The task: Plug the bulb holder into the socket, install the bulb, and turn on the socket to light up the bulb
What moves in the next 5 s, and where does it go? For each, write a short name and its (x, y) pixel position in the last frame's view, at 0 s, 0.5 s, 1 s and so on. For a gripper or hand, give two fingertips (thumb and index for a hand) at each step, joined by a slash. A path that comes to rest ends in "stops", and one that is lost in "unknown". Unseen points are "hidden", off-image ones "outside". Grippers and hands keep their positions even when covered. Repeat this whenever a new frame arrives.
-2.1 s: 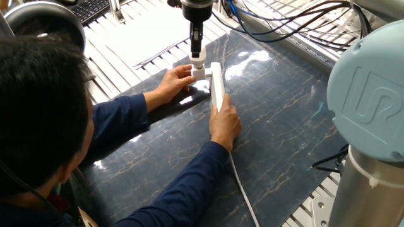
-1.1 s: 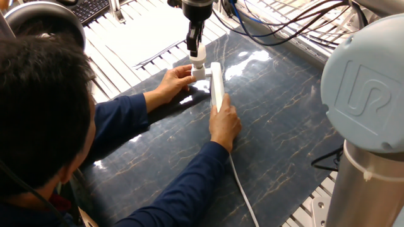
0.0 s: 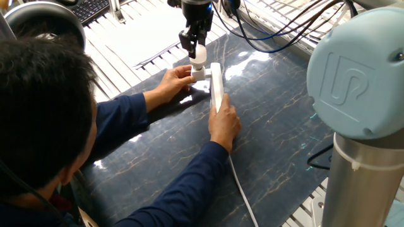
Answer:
hand on the left: (195, 79)/(192, 67) (195, 79)/(192, 67) (196, 79)/(193, 67) (196, 79)/(192, 67) (196, 78)/(191, 67) (196, 78)/(191, 67) (196, 78)/(190, 66) (196, 76)/(190, 65) (197, 73)/(191, 63) (199, 70)/(191, 61) (198, 69)/(191, 61)
gripper: (193, 58)/(193, 58) (191, 59)/(195, 56) (186, 60)/(195, 51) (183, 59)/(192, 50) (185, 57)/(193, 47) (175, 56)/(183, 47) (174, 53)/(181, 45) (165, 58)/(174, 52) (174, 53)/(180, 47) (181, 48)/(187, 40) (185, 46)/(191, 36)

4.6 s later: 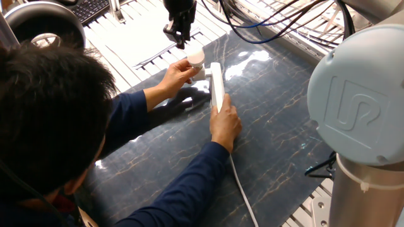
white light bulb: (196, 57) (196, 57) (193, 56) (193, 56) (194, 56) (193, 57) (193, 56) (193, 54) (191, 51) stops
hand on the left: (199, 69)/(191, 61) (198, 69)/(191, 61) (197, 68)/(189, 59) (198, 67)/(189, 58) (198, 68)/(189, 58) (198, 69)/(188, 58) (197, 69)/(188, 58) (197, 67)/(187, 58) (194, 64)/(184, 53) (193, 65)/(183, 52) (196, 75)/(188, 60)
gripper: (181, 48)/(188, 39) (185, 46)/(191, 36) (187, 45)/(192, 34) (186, 46)/(192, 35) (186, 45)/(191, 33) (184, 47)/(189, 34) (186, 50)/(190, 37) (187, 52)/(190, 39) (187, 53)/(190, 39) (188, 48)/(188, 47) (188, 49)/(189, 49)

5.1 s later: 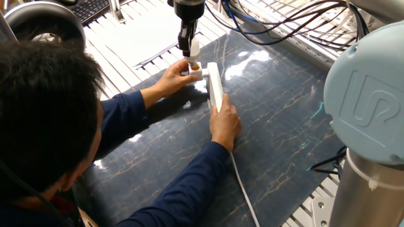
white light bulb: (192, 51) (194, 53) (195, 58) (193, 57) (197, 47) (192, 50) (186, 48) (178, 44) (178, 44) (180, 44) (181, 46)
hand on the left: (197, 78)/(189, 62) (197, 77)/(189, 63) (195, 78)/(188, 64) (196, 80)/(188, 65) (195, 79)/(196, 62) (194, 72)/(201, 59) (189, 66)/(190, 55) (181, 59)/(177, 52) (173, 55)/(185, 55) (175, 56)/(186, 56) (186, 69)/(189, 62)
gripper: (189, 50)/(189, 49) (192, 53)/(192, 53) (193, 57)/(193, 57) (190, 57)/(191, 57) (195, 45)/(195, 45) (191, 47)/(191, 47) (183, 47)/(183, 46) (176, 45)/(176, 44) (178, 44)/(178, 44) stops

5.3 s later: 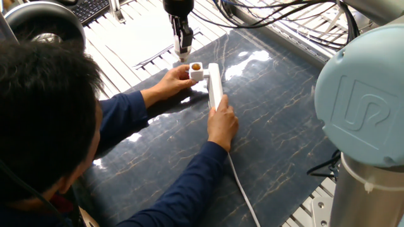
white light bulb: (182, 47) (186, 49) (189, 50) (190, 51) (191, 50) (191, 50) (188, 47) (187, 47) (187, 48) (190, 50) (191, 51)
hand on the right: (212, 107)/(225, 95) (209, 111)/(224, 99) (205, 114)/(224, 103) (206, 113)/(221, 106) (205, 112)/(220, 105) (205, 110)/(220, 103) (203, 108)/(218, 102) (196, 96)/(223, 85) (198, 97)/(225, 88) (205, 101)/(223, 97) (208, 102)/(221, 98)
gripper: (181, 46)/(181, 46) (185, 50)/(185, 50) (188, 49)/(188, 49) (188, 50)/(188, 49) (188, 50)/(188, 50) (189, 49)/(189, 48) (186, 46)/(186, 46) (186, 47)/(185, 47) (187, 49)/(187, 49) (190, 51)/(190, 50) (192, 52)/(191, 52)

